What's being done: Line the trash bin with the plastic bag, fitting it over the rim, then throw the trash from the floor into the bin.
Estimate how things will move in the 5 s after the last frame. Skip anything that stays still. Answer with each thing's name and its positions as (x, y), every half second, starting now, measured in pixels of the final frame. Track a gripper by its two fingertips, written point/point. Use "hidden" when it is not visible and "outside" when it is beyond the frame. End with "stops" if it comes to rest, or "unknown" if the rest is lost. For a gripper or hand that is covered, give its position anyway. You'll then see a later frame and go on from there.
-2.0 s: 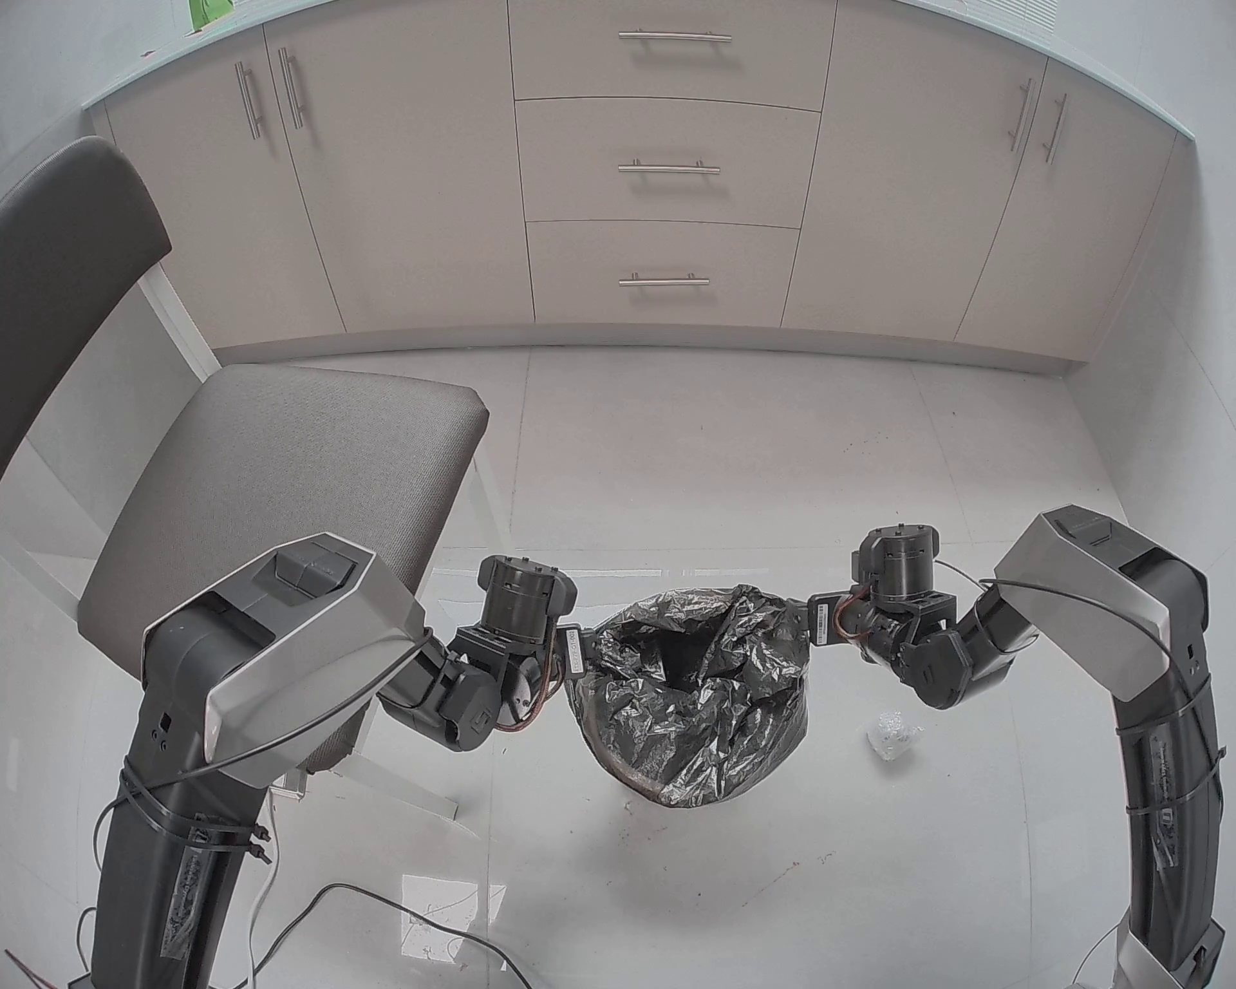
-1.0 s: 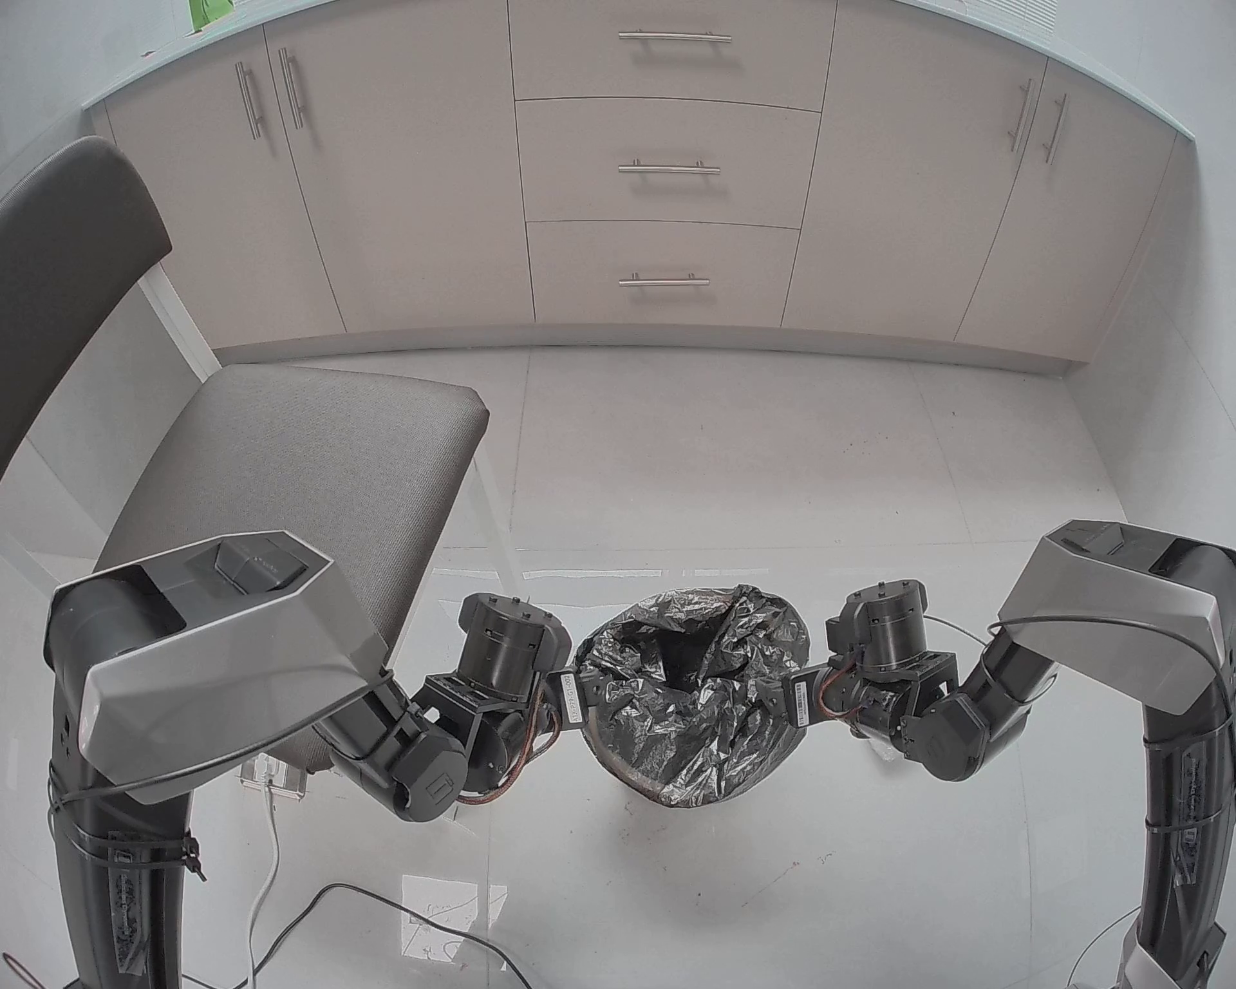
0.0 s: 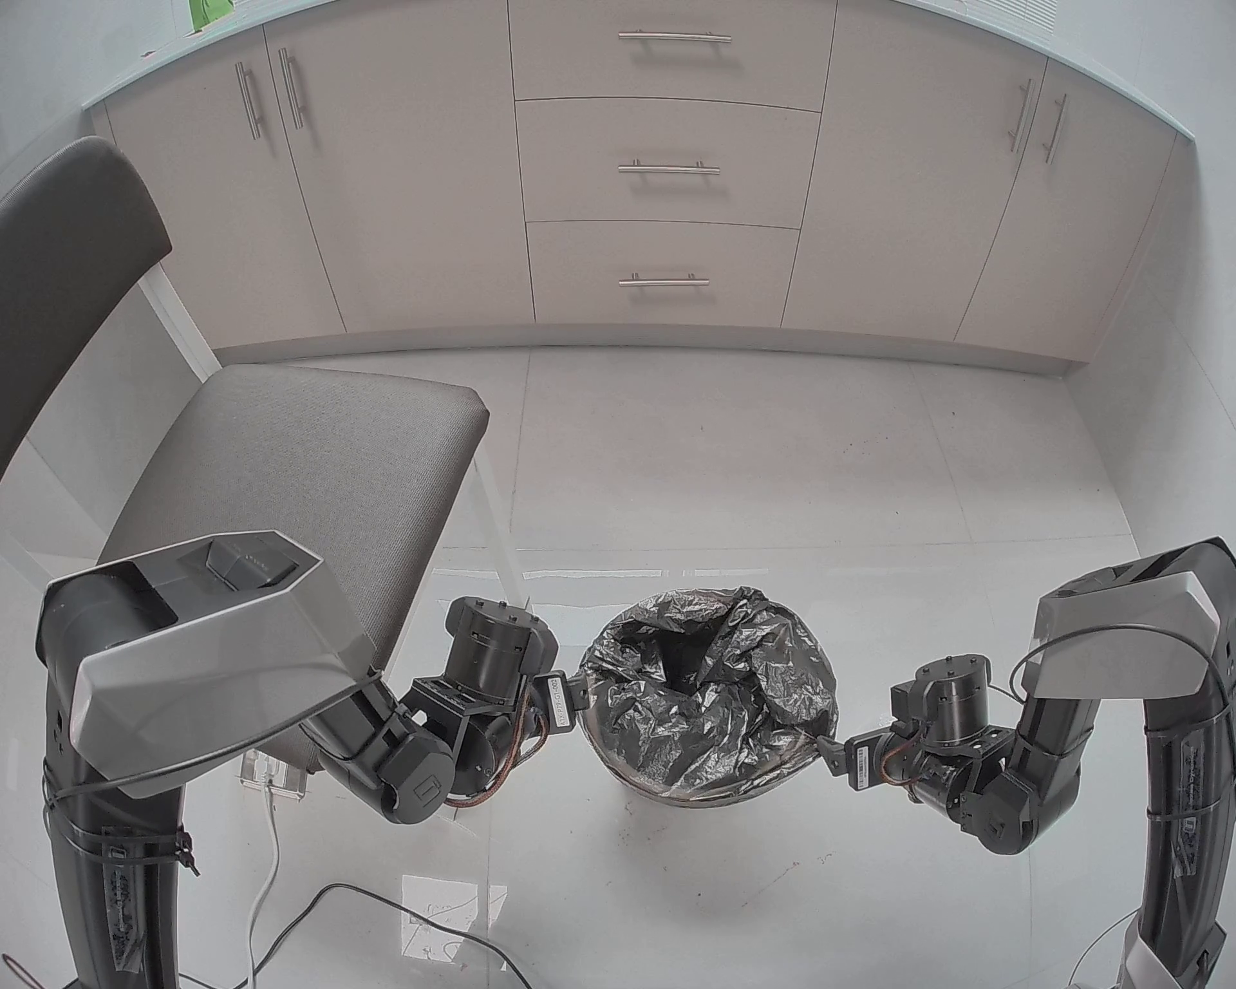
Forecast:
robot's left gripper: (485, 697)/(578, 685) (485, 698)/(577, 685) (485, 700)/(578, 687) (485, 700)/(578, 687) (486, 701)/(578, 688) (486, 701)/(579, 689) (487, 701)/(579, 688) (491, 705)/(584, 692) (547, 707)/(646, 700) (582, 725)/(675, 723) (554, 739)/(644, 741)
robot's right gripper: (829, 739)/(909, 715) (845, 735)/(922, 716) (855, 719)/(932, 703) (819, 636)/(900, 623) (763, 620)/(843, 608) (747, 628)/(825, 616) (757, 642)/(833, 631) (758, 641)/(833, 631) (751, 580)/(835, 583) (770, 562)/(853, 572) (772, 561)/(854, 572)

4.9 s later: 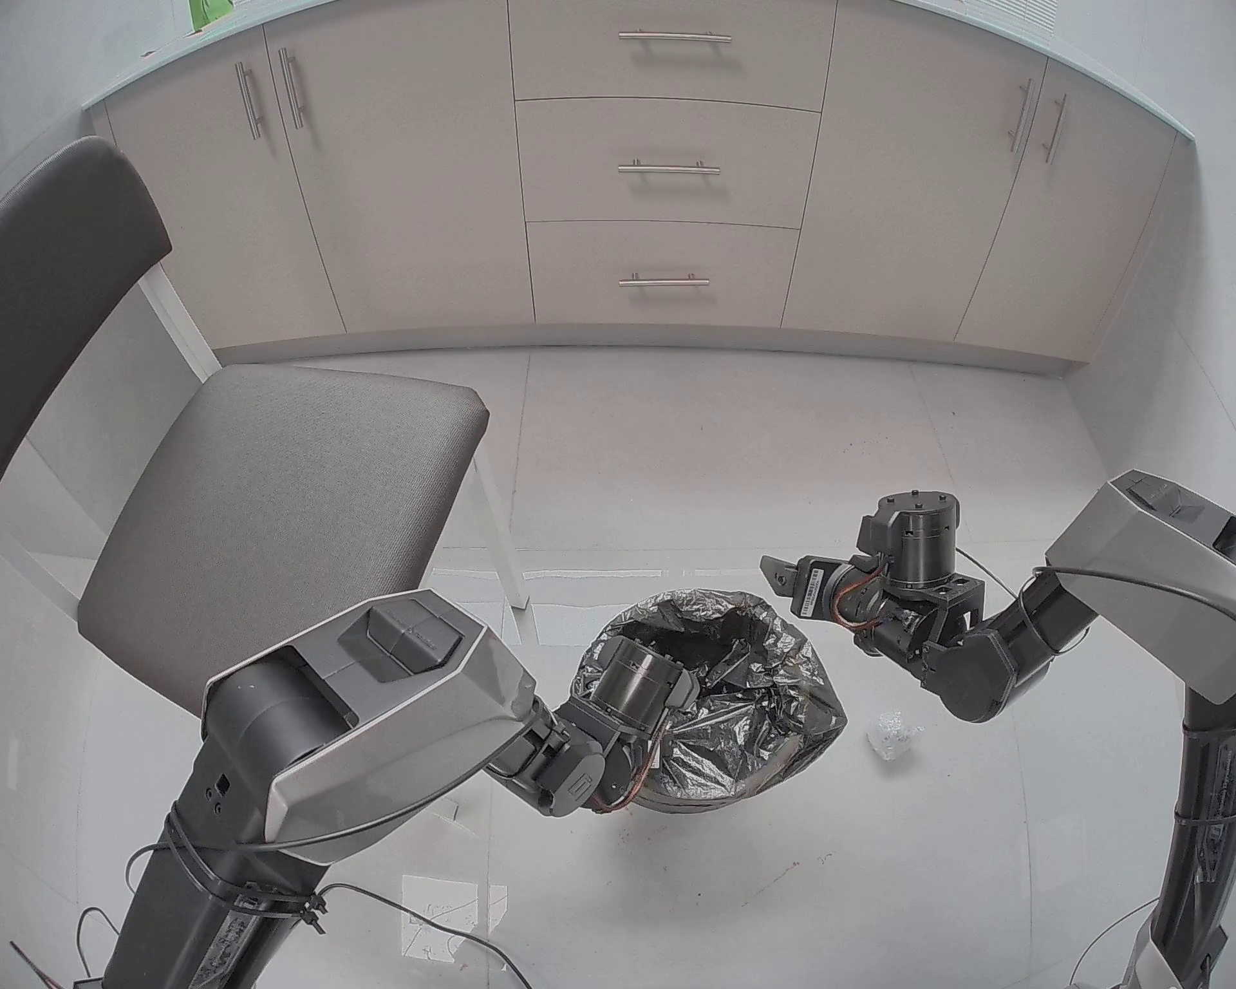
robot's left gripper: (559, 737)/(650, 739) (542, 742)/(632, 743) (554, 713)/(647, 708) (541, 695)/(631, 687) (522, 707)/(608, 701) (541, 712)/(630, 705) (573, 714)/(669, 711) (612, 708)/(708, 721) (630, 727)/(722, 743) (640, 736)/(731, 754) (641, 739)/(731, 755)

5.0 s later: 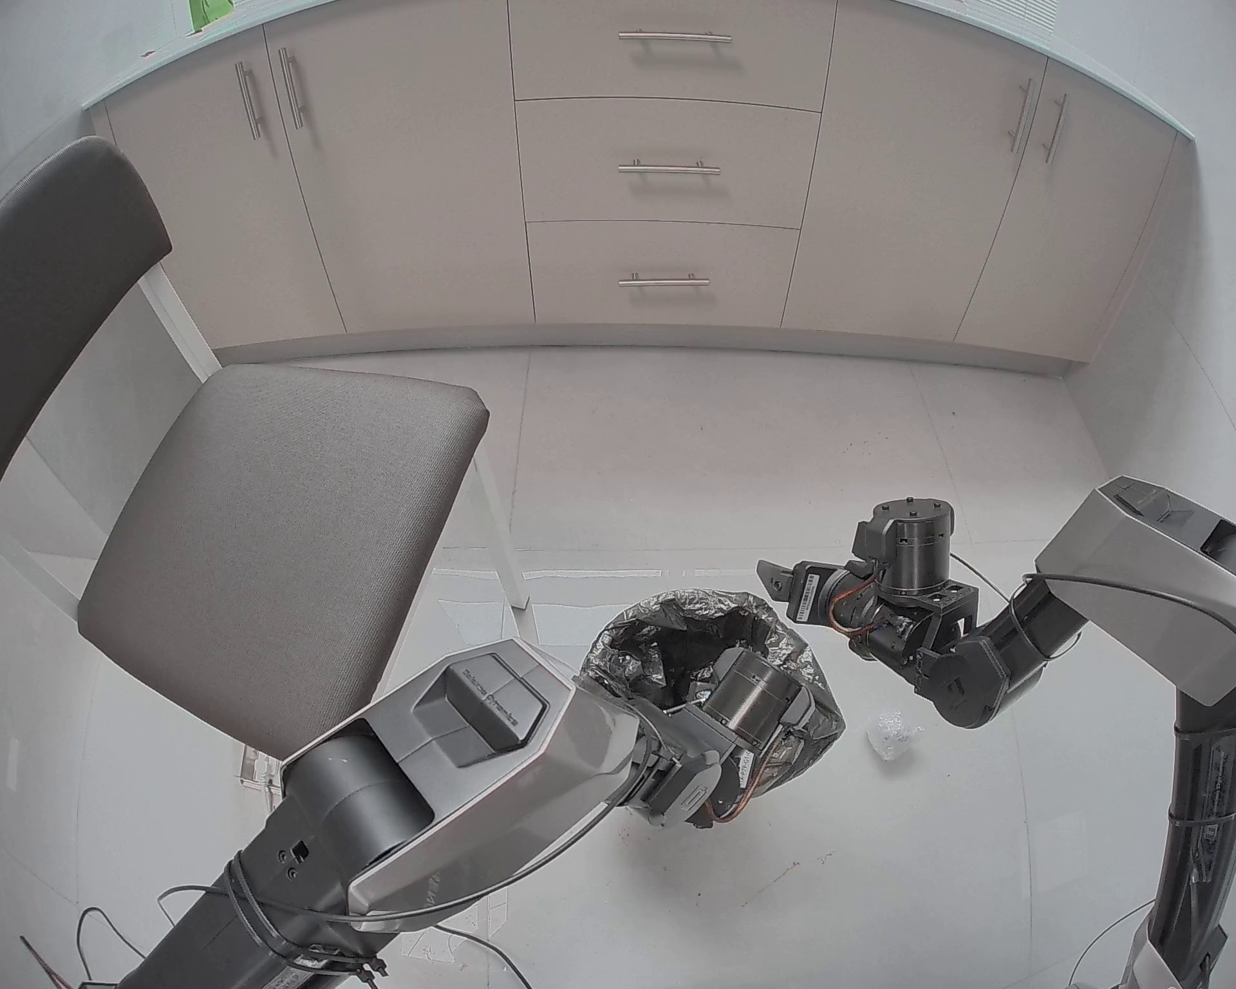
robot's left gripper: (641, 739)/(731, 755) (640, 639)/(756, 642) (385, 474)/(537, 443) outside/(37, 480) outside (22, 817)/(107, 848) (27, 830)/(105, 851) stops
robot's right gripper: (768, 566)/(850, 575) (772, 563)/(854, 573) (790, 551)/(871, 564) (803, 540)/(882, 555) (806, 539)/(885, 554) (822, 537)/(900, 551) (856, 524)/(929, 531) (872, 545)/(939, 545) (863, 615)/(926, 608) (868, 714)/(930, 702) (870, 738)/(931, 727)

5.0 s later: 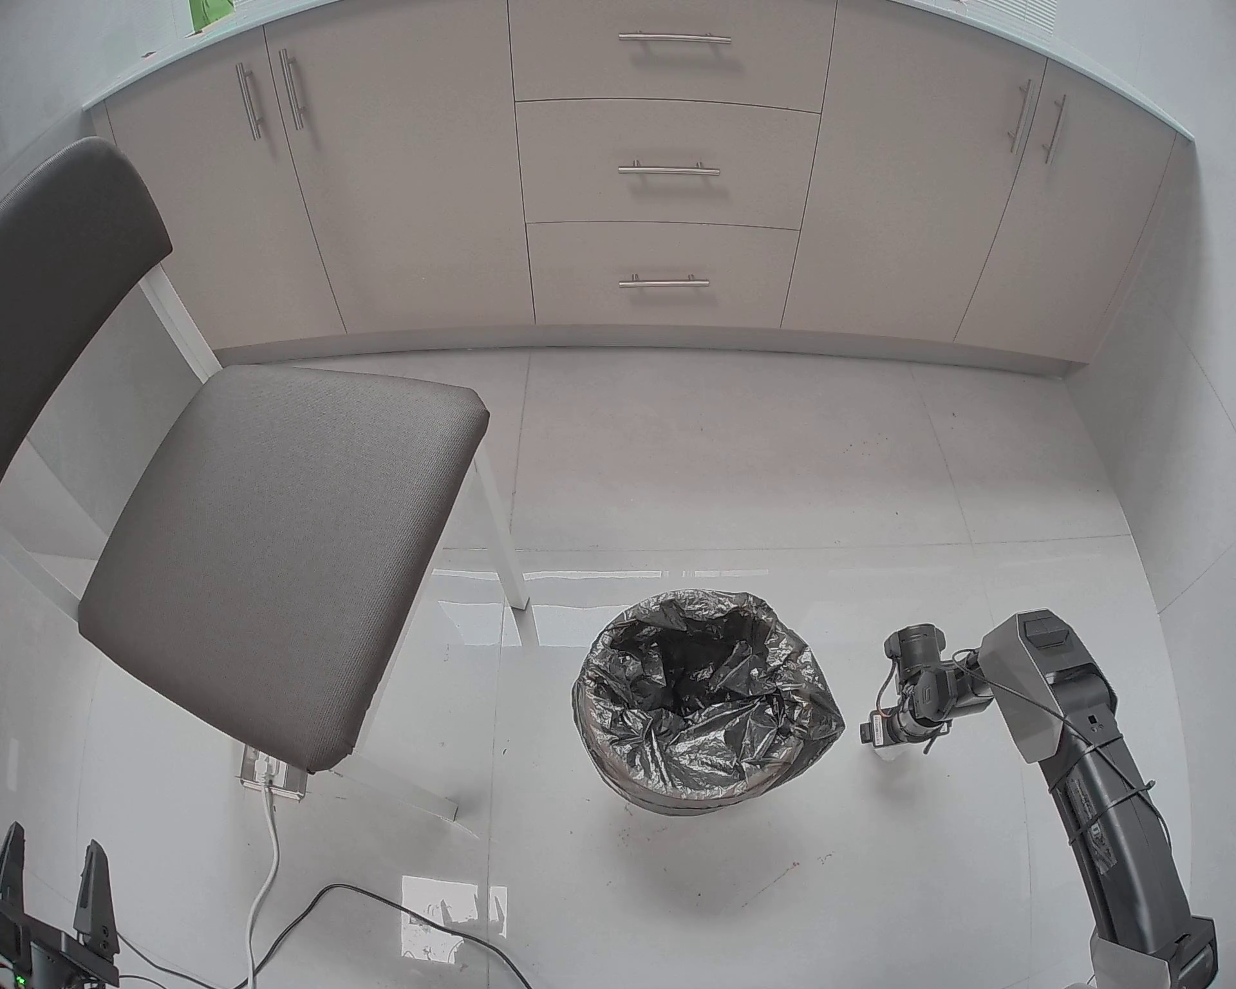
white crumpled trash: (890, 736) (890, 736) (890, 736) (895, 739) (903, 736) (929, 688) (916, 578) (844, 561) (760, 613) (725, 677) (714, 705)
robot's left gripper: (22, 830)/(97, 846) (22, 830)/(96, 846) (22, 830)/(96, 846) (22, 830)/(96, 846) (22, 830)/(96, 846) (22, 830)/(96, 845) (22, 831)/(94, 844) (36, 829)/(119, 861) (54, 835)/(139, 875) stops
robot's right gripper: (870, 738)/(931, 727) (865, 738)/(926, 730) (868, 737)/(929, 727) (891, 734)/(908, 732) (898, 754)/(916, 750) (924, 689)/(942, 685) (906, 571)/(927, 566) (834, 549)/(858, 541) (729, 602)/(754, 589) (701, 670)/(725, 656) (701, 701)/(724, 686)

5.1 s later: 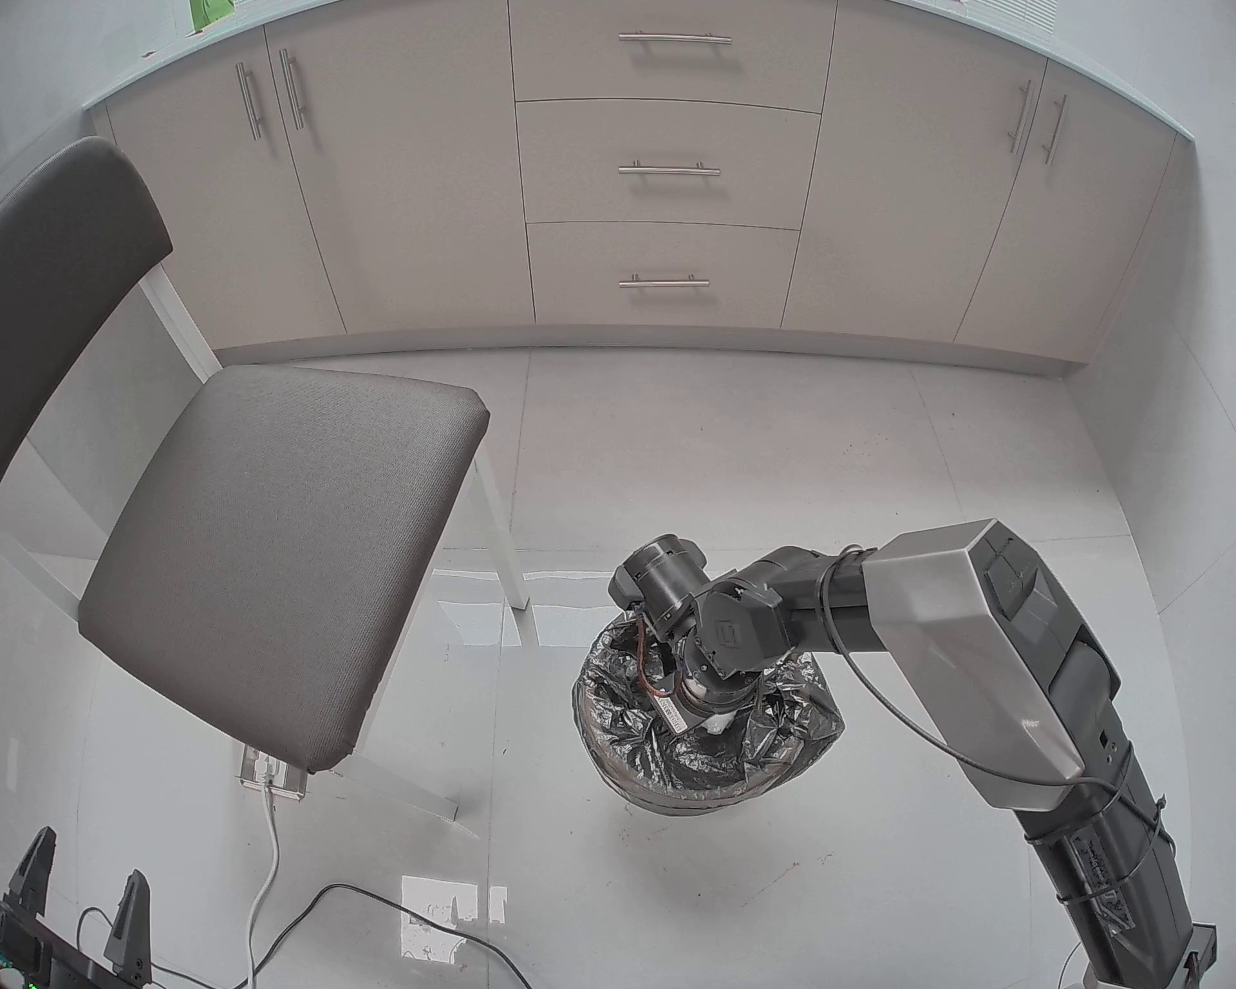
white crumpled trash: (713, 709) (700, 717) (672, 728) stops
robot's right gripper: (699, 700)/(722, 685) (672, 706)/(744, 661) (668, 707)/(748, 658) (681, 692)/(735, 660) (711, 670)/(715, 668) (729, 620)/(733, 618) (784, 554)/(788, 552) (876, 430)/(879, 427) (1228, 450)/(1230, 446) outside outside

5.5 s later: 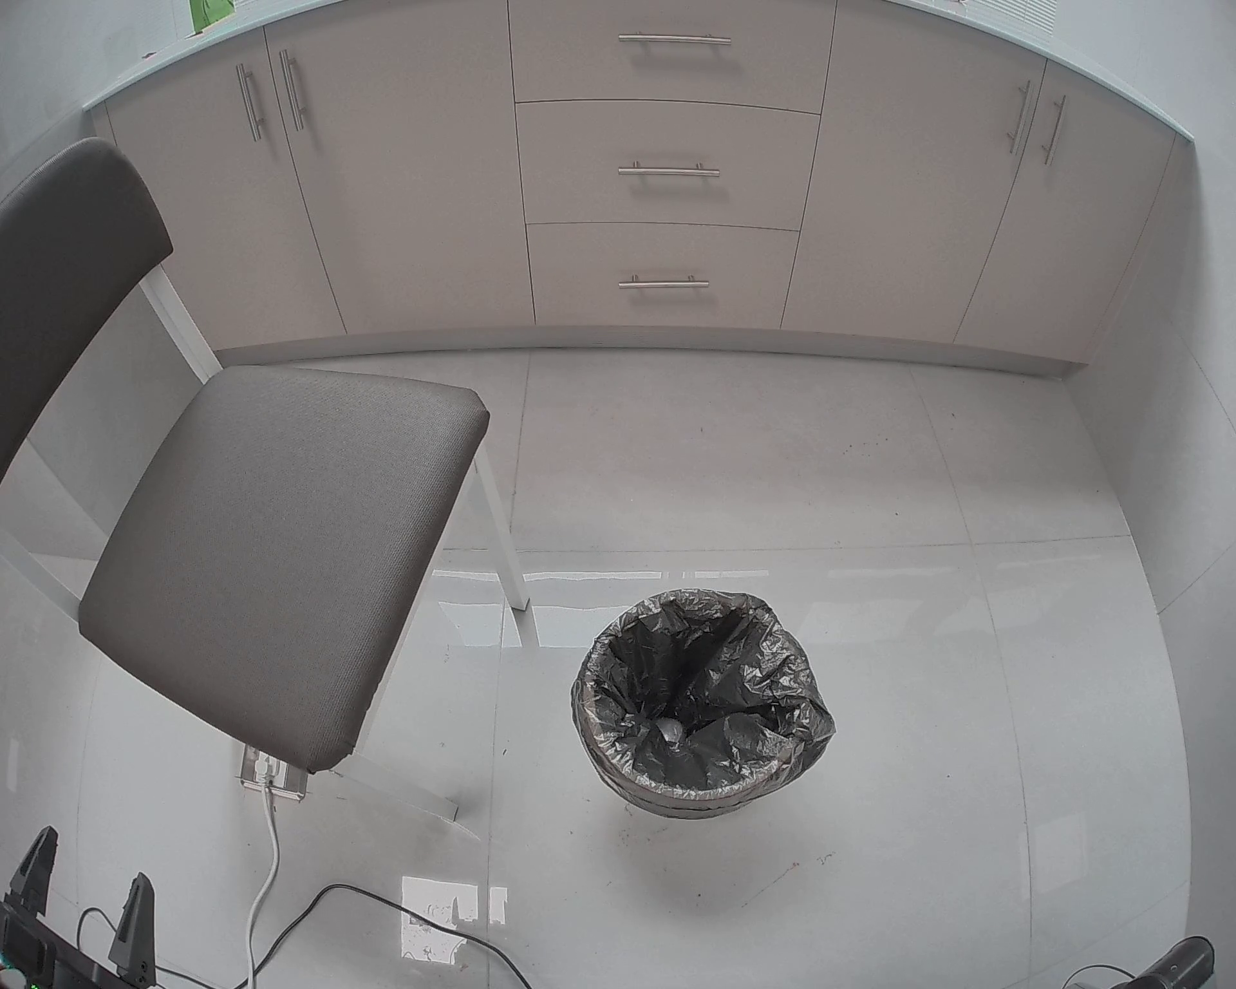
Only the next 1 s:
robot's right gripper: outside (1201, 807)/(1204, 805) (1190, 818)/(1192, 816)

